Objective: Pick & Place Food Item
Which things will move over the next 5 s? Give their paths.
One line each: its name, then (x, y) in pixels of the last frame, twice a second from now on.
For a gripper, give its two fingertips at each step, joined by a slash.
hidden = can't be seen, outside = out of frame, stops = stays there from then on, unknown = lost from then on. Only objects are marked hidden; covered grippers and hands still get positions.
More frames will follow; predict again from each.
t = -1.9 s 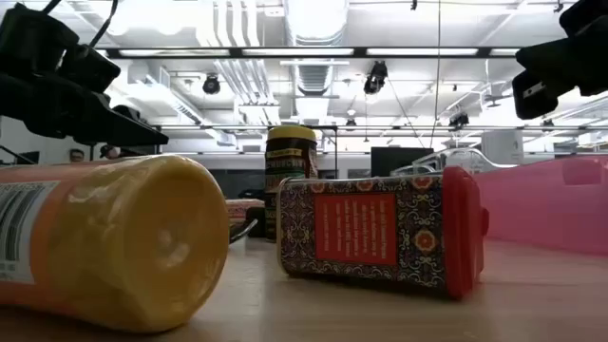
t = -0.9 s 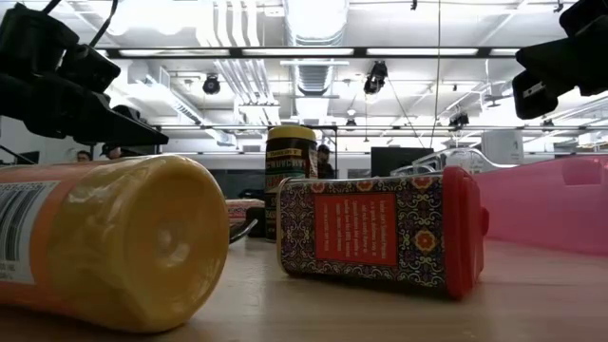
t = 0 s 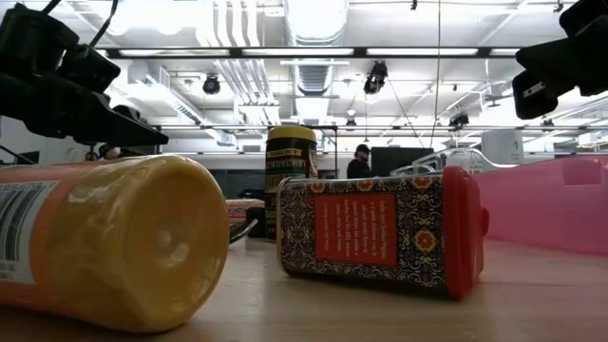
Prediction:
robot's right gripper: (520, 56)/(520, 56) outside outside outside outside (398, 5)/(398, 5) (372, 66)/(372, 66) (357, 104)/(357, 104) (351, 152)/(351, 152) (352, 175)/(352, 175) (349, 172)/(349, 173)

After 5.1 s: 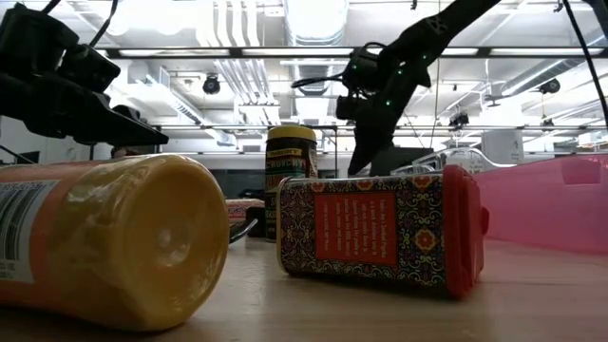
robot's right gripper: (349, 175)/(349, 177) (355, 194)/(355, 190) (349, 201)/(350, 196) (347, 202)/(350, 198) (347, 210)/(350, 205) (346, 218)/(350, 212) (342, 217)/(347, 210) (344, 219)/(348, 212) (345, 217)/(346, 213) (346, 215)/(346, 215) (344, 210)/(345, 209)

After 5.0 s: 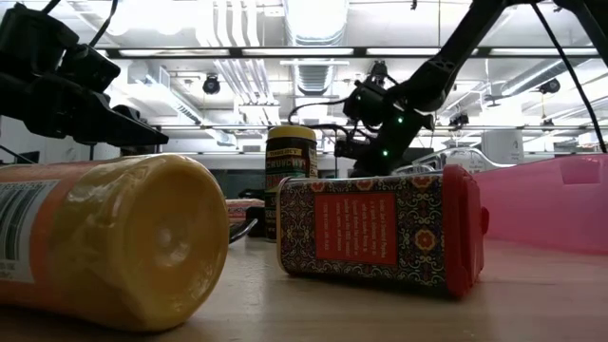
blue snack packet: hidden (342, 187) (357, 169) (391, 163) (426, 158) (447, 165) (447, 175) (447, 176) hidden hidden hidden
robot's right gripper: (344, 210)/(345, 209) (339, 173)/(339, 172) (346, 128)/(346, 127) (399, 92)/(400, 92) (438, 98)/(438, 98) (445, 146)/(445, 146) (446, 157)/(447, 157) (439, 159)/(452, 155) (434, 160)/(457, 153) (430, 159)/(456, 153) (426, 159)/(451, 154)

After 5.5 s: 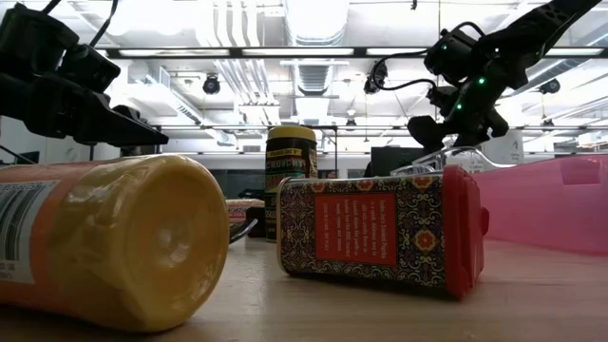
robot's right gripper: (424, 159)/(449, 155) (396, 142)/(418, 144) (353, 91)/(363, 104) (299, 118)/(311, 128) (262, 147)/(274, 153) (251, 174)/(265, 176) (259, 170)/(272, 172) (270, 133)/(282, 141) (319, 106)/(329, 117) (325, 101)/(335, 113) (325, 102)/(335, 113)

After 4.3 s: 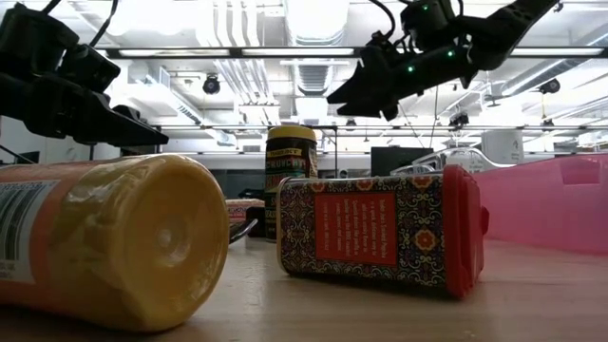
robot's left gripper: (166, 141)/(152, 138) (166, 141)/(152, 138) (167, 141)/(152, 139) (167, 139)/(162, 114) (177, 97)/(172, 77) (200, 106)/(207, 98) (205, 156)/(221, 146) (209, 171)/(226, 163) (217, 200)/(236, 194) (216, 202)/(241, 194) (229, 206)/(254, 198)

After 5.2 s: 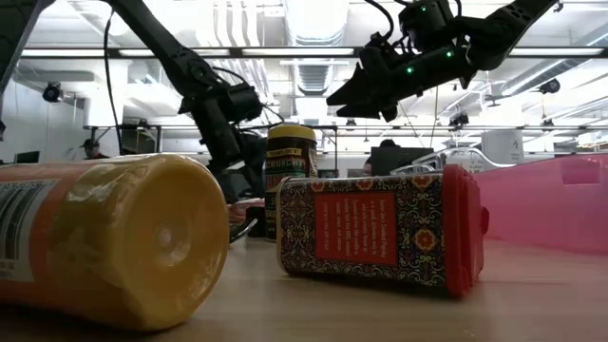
pink food packet: (252, 212) (266, 219) (266, 219) (266, 219) hidden hidden hidden hidden hidden hidden hidden
robot's left gripper: (239, 205)/(263, 197) (266, 199)/(289, 190) (247, 180)/(270, 178) (247, 205)/(271, 202) (267, 209)/(290, 202) (301, 210)/(324, 199) (328, 213)/(352, 198) (325, 198)/(348, 183) (277, 125)/(294, 111) (208, 93)/(207, 71) (176, 83)/(169, 61)

